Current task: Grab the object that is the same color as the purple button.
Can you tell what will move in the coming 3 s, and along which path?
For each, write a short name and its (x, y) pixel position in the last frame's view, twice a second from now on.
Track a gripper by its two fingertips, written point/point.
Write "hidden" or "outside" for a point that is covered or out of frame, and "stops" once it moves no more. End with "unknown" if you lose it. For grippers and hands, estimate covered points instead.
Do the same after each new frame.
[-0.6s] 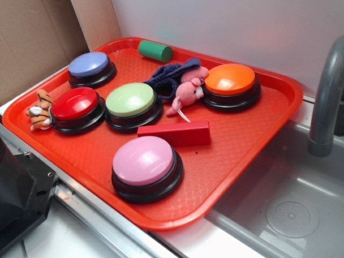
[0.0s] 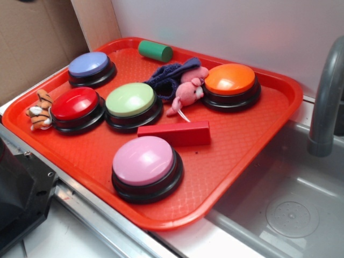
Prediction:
robot's right gripper: outside/(38, 0) (105, 22)/(126, 39) (147, 51)/(167, 70) (156, 71)/(173, 90) (163, 74)/(178, 90) (167, 76)/(175, 84) (160, 73)/(169, 81)

